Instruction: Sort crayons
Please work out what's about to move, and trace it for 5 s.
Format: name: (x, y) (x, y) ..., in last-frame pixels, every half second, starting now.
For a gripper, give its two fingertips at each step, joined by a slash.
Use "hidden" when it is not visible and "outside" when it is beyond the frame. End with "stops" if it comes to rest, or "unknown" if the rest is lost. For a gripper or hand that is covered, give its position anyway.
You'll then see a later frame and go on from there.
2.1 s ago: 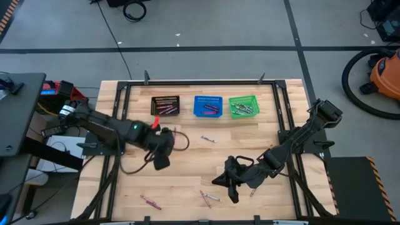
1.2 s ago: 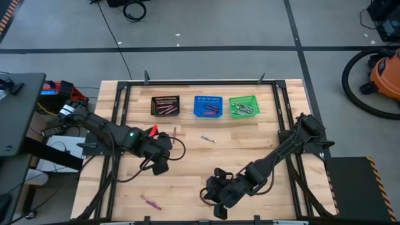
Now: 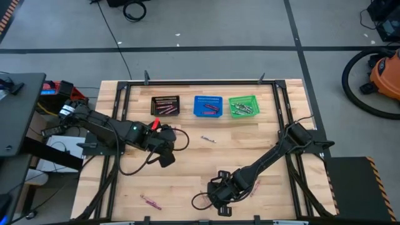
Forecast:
robot's right gripper: (218, 199)/(218, 197) (212, 199)/(213, 195) (213, 197)/(215, 194) (214, 201)/(215, 198) (214, 202)/(214, 198) (215, 202)/(215, 198) (214, 199)/(215, 196) (217, 190)/(218, 186) (219, 192)/(220, 189) (219, 191)/(220, 190) (218, 193)/(218, 192)

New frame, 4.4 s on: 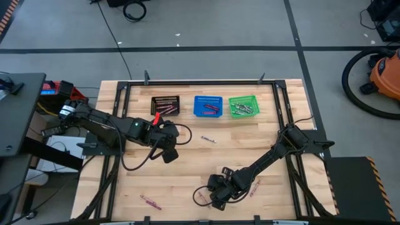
robot's left gripper: (173, 138)/(175, 142) (174, 138)/(175, 142) (173, 138)/(175, 142) (173, 138)/(175, 142) (173, 138)/(175, 142) (173, 138)/(175, 142) (173, 138)/(175, 142) (173, 138)/(175, 142) (172, 140)/(173, 145) (168, 154)/(170, 159) (159, 174)/(159, 179)
robot's right gripper: (219, 192)/(220, 189) (219, 192)/(219, 191) (216, 194)/(216, 193) (219, 178)/(219, 177) (226, 153)/(226, 153) (235, 136)/(235, 136) (243, 119)/(243, 119) (244, 107)/(244, 107) (244, 107)/(245, 106) (245, 106)/(247, 103) (245, 112)/(247, 109)

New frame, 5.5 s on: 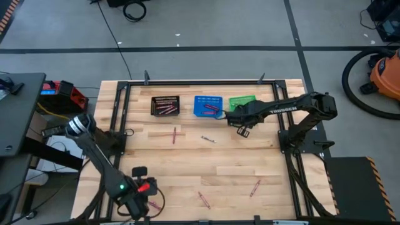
robot's left gripper: (148, 188)/(148, 194) (144, 196)/(143, 201) (143, 197)/(142, 202) (144, 196)/(143, 201) (144, 197)/(143, 202) (145, 195)/(143, 200) (145, 195)/(145, 198) (145, 196)/(145, 196) (148, 180)/(148, 181) (156, 159)/(156, 160) (162, 138)/(162, 139)
robot's right gripper: (249, 120)/(250, 117) (248, 126)/(250, 123) (247, 128)/(249, 124) (247, 128)/(249, 124) (247, 128)/(249, 124) (247, 128)/(249, 124) (246, 128)/(248, 125) (246, 128)/(248, 125) (246, 129)/(248, 126) (243, 135)/(245, 132) (239, 136)/(241, 133)

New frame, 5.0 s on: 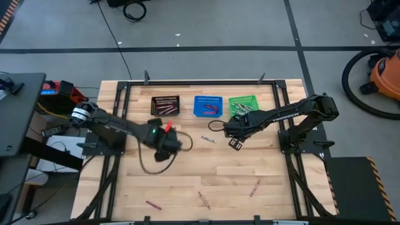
robot's left gripper: (162, 138)/(162, 139) (163, 119)/(163, 120) (162, 111)/(162, 111) (160, 106)/(160, 107) (160, 105)/(162, 109) (162, 115)/(163, 119) (162, 128)/(163, 132) (161, 138)/(162, 143) stops
robot's right gripper: (239, 136)/(241, 133) (236, 136)/(238, 133) (232, 136)/(234, 133) (229, 136)/(231, 133) (218, 136)/(220, 133) (217, 137)/(219, 134) (211, 142)/(213, 138) (208, 140)/(210, 137) (208, 142)/(210, 139) stops

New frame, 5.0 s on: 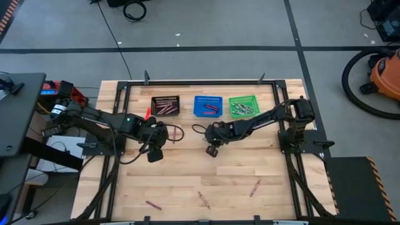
robot's left gripper: (161, 140)/(162, 145) (161, 140)/(162, 145) (161, 140)/(162, 145) (161, 140)/(162, 145) (161, 140)/(162, 145) (164, 140)/(166, 145) (166, 136)/(169, 140) (166, 127)/(169, 130) (173, 133)/(177, 135) stops
robot's right gripper: (210, 141)/(210, 141) (214, 138)/(214, 138) (222, 126)/(222, 126) (237, 112)/(237, 112) (246, 106)/(246, 105) (246, 104)/(247, 103) (244, 108)/(246, 105) (245, 113)/(247, 111) (243, 121)/(245, 119) stops

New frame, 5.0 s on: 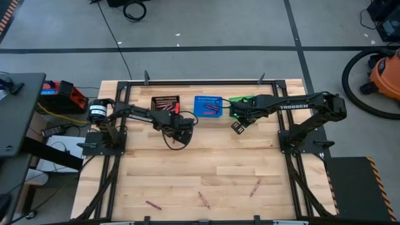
magenta crayon: (174, 135) (174, 135) (174, 135) hidden hidden hidden hidden hidden hidden hidden (202, 108)
robot's left gripper: (173, 133)/(176, 135) (172, 135)/(176, 137) (174, 136)/(174, 136) (180, 133)/(180, 133) (190, 125)/(190, 126) (194, 114)/(195, 114) (202, 109)/(203, 109) (206, 110)/(206, 110) (204, 107)/(204, 110) (200, 108)/(200, 111) (191, 133)/(190, 137)
robot's right gripper: (242, 122)/(245, 120) (242, 122)/(244, 120) (242, 122)/(244, 120) (242, 122)/(244, 120) (242, 122)/(244, 120) (242, 124)/(244, 122) (241, 131)/(244, 129) (242, 139)/(244, 136) (242, 142)/(244, 140) (246, 156)/(248, 153) (251, 181)/(251, 177)

